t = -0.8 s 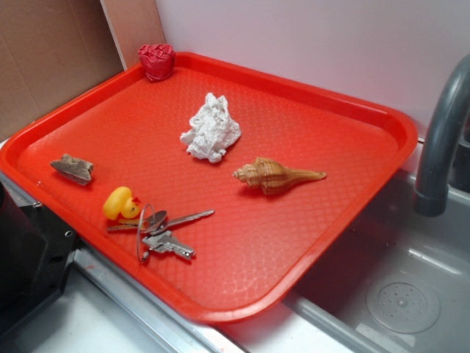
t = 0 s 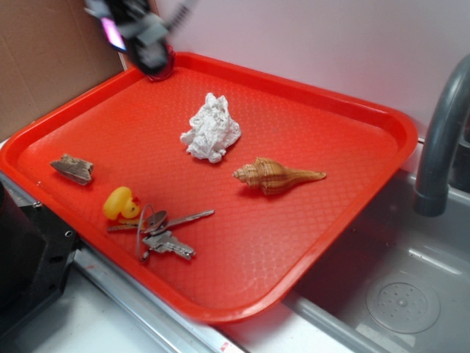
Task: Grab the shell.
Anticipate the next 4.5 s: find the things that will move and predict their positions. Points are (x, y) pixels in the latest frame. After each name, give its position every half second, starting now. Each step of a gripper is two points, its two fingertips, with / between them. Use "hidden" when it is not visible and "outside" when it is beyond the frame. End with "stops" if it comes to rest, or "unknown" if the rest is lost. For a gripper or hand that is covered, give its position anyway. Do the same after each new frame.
tan spiral seashell: (275, 176) (275, 176) (276, 176) (277, 176) (281, 173) (285, 170) (246, 145) (140, 89) (75, 33) (81, 4)
robot's right gripper: (138, 56)/(162, 74) (228, 147)/(247, 182) (241, 178)/(260, 217) (245, 186)/(265, 227) (245, 185)/(265, 226) (261, 156)/(283, 196) (290, 166)/(308, 198) (181, 113)/(208, 132) (76, 46)/(112, 50) (87, 6)/(127, 12)

